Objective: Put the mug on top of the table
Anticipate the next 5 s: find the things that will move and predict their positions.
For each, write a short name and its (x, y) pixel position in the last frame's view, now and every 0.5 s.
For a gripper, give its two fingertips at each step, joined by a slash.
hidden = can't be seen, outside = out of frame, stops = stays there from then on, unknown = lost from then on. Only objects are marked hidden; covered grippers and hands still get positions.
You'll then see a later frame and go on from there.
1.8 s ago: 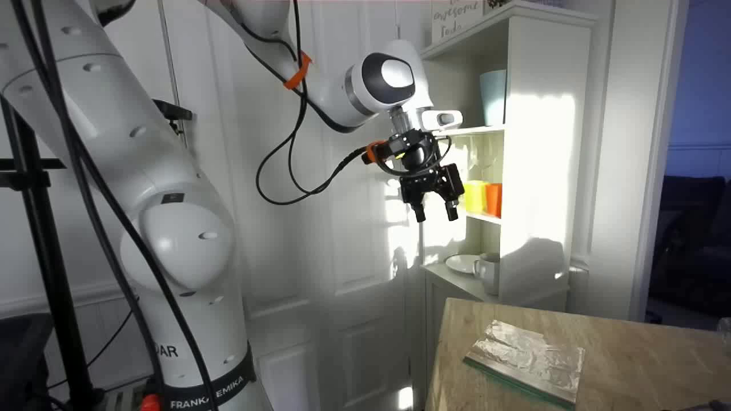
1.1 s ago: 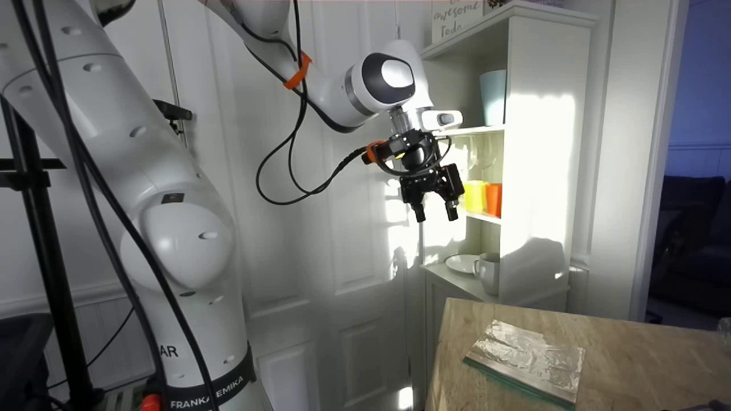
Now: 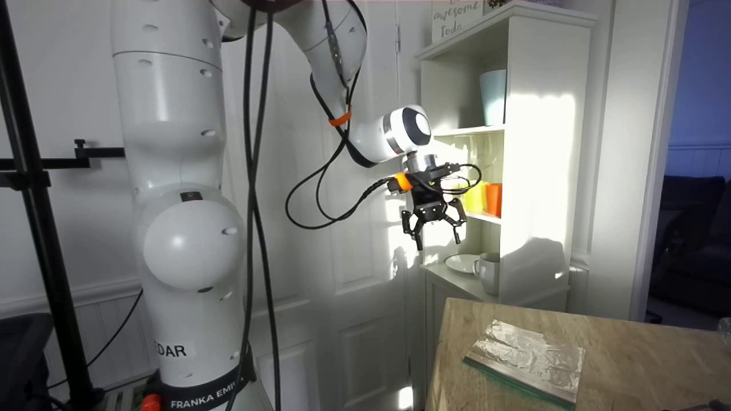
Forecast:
white mug: (489, 273) (489, 273) (489, 273) (489, 273) (489, 273) (489, 273) (489, 273) (489, 273) (489, 273) (486, 273) (473, 273)
gripper: (457, 242)/(423, 249) (465, 253)/(435, 265) (466, 255)/(435, 267) (476, 255)/(448, 267) (482, 260)/(456, 274) (486, 258)/(465, 276) (487, 259)/(466, 277) (490, 257)/(469, 276) (485, 273)/(472, 284) (475, 280)/(473, 282) (463, 279)/(460, 281)

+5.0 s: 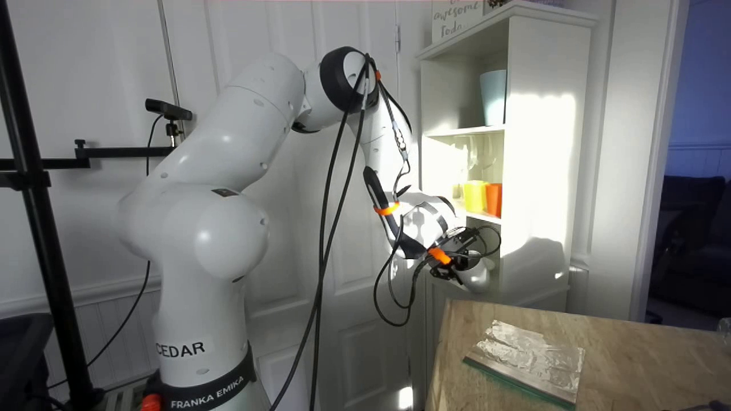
white mug: (473, 273) (454, 268) (440, 252) (434, 232) (461, 206) (508, 204) (585, 211) (650, 249) (684, 298) (690, 320) (692, 335)
gripper: (463, 279)/(460, 281) (442, 275)/(439, 277) (413, 266)/(410, 267) (418, 228)/(414, 228) (443, 199)/(439, 198) (487, 199)/(483, 198) (558, 204)/(552, 203) (621, 245)/(614, 243) (653, 289)/(646, 287) (655, 310)/(648, 307) (659, 327)/(653, 324)

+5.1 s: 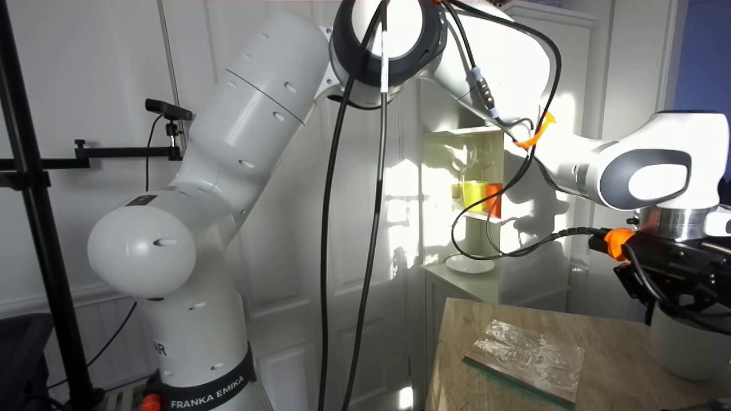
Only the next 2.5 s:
gripper: (659, 327)/(652, 325) (661, 331)/(654, 328) (681, 332)/(649, 320) (648, 291)/(595, 275) (603, 257)/(557, 253) (552, 226)/(513, 231)

